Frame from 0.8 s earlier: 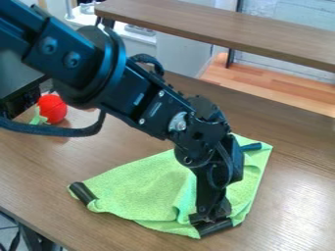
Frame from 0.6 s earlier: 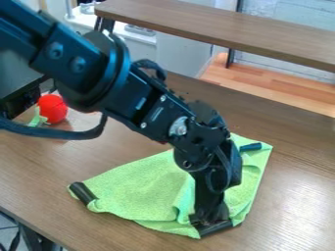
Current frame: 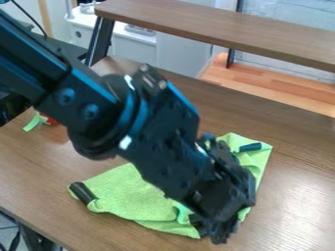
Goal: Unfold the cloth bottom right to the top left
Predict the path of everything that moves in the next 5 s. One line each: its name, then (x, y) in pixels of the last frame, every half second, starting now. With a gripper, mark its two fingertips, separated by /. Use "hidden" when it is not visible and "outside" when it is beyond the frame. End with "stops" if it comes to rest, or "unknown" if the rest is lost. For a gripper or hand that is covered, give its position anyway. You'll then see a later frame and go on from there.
black robot gripper: (216, 242)/(230, 225) (223, 249)/(234, 231) (228, 249)/(236, 231) (230, 244)/(234, 224) (224, 239)/(228, 218) (220, 239)/(224, 216) (220, 242)/(224, 217) (222, 241)/(225, 217) (221, 244)/(224, 216) (219, 243)/(223, 214) (218, 215)/(220, 191)

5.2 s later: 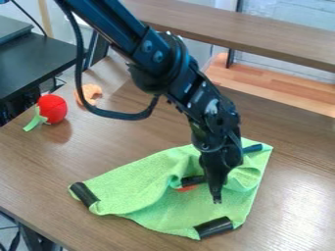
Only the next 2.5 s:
green cloth with black taped corners: (182, 187) (181, 183) (181, 176) (181, 169) (178, 166) (176, 161)
black robot gripper: (217, 203)/(219, 180) (205, 164)/(207, 149) (187, 132)/(184, 123) (172, 106)/(165, 102) (170, 100)/(163, 97) (169, 91)/(163, 90)

